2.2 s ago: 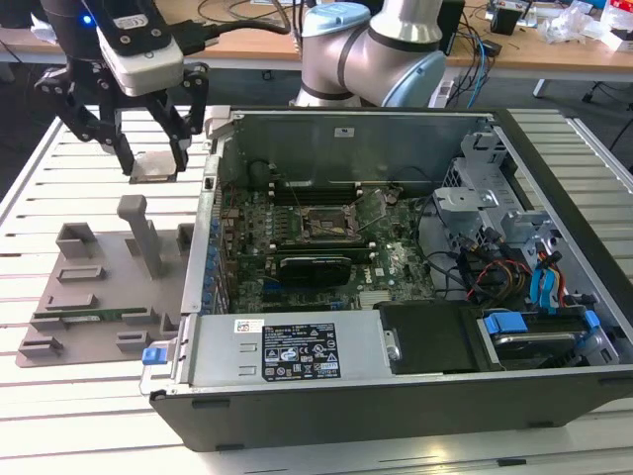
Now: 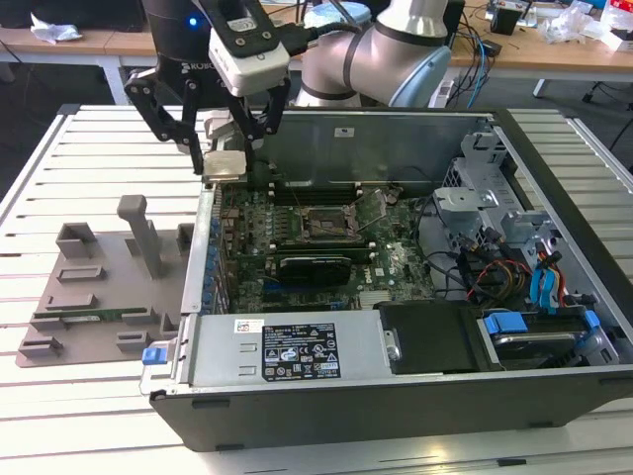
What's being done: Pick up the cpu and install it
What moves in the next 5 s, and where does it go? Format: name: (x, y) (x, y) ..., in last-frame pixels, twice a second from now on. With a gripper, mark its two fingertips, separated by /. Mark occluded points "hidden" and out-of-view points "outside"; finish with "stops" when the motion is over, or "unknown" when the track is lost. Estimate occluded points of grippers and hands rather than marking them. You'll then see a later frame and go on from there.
silver square CPU: (225, 166) (236, 166) (247, 166) (258, 165) (270, 165) (284, 167) (299, 171) (315, 174) (320, 176) (327, 179) (333, 182)
gripper: (252, 192)/(212, 195) (262, 192)/(222, 195) (271, 191)/(231, 195) (282, 191)/(243, 194) (291, 191)/(252, 194) (304, 191)/(265, 194) (320, 193)/(283, 197) (331, 195)/(293, 198) (339, 198)/(302, 200) (344, 199)/(307, 202) (349, 202)/(313, 205)

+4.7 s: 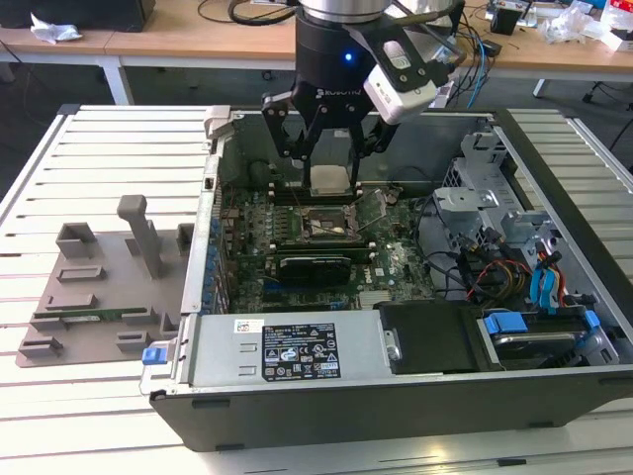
silver square CPU: (329, 180) (335, 184) (337, 188) (339, 191) (343, 188) (343, 188) (343, 190) (343, 191) (343, 193) stops
gripper: (346, 200)/(310, 203) (352, 203)/(316, 206) (353, 207)/(317, 210) (355, 209)/(319, 212) (357, 203)/(323, 205) (358, 204)/(325, 207) (358, 206)/(324, 209) (358, 207)/(324, 210) stops

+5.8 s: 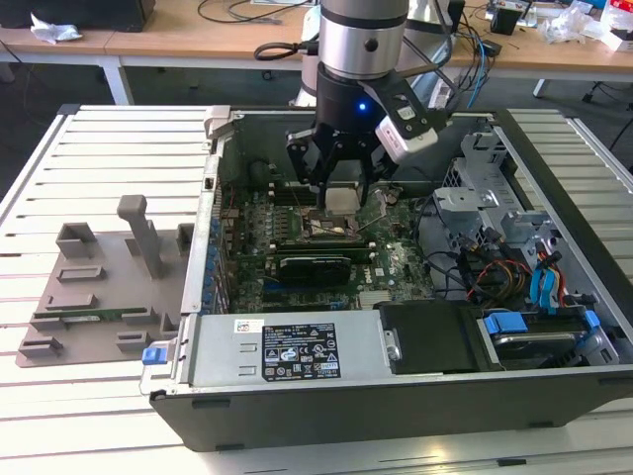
silver square CPU: (341, 201) (340, 195) (339, 190) (339, 190) stops
gripper: (356, 216)/(323, 219) (354, 207)/(322, 210) (353, 202)/(322, 204) (353, 202)/(322, 204) (353, 201)/(322, 204) (352, 202)/(322, 203) (352, 204)/(321, 202) stops

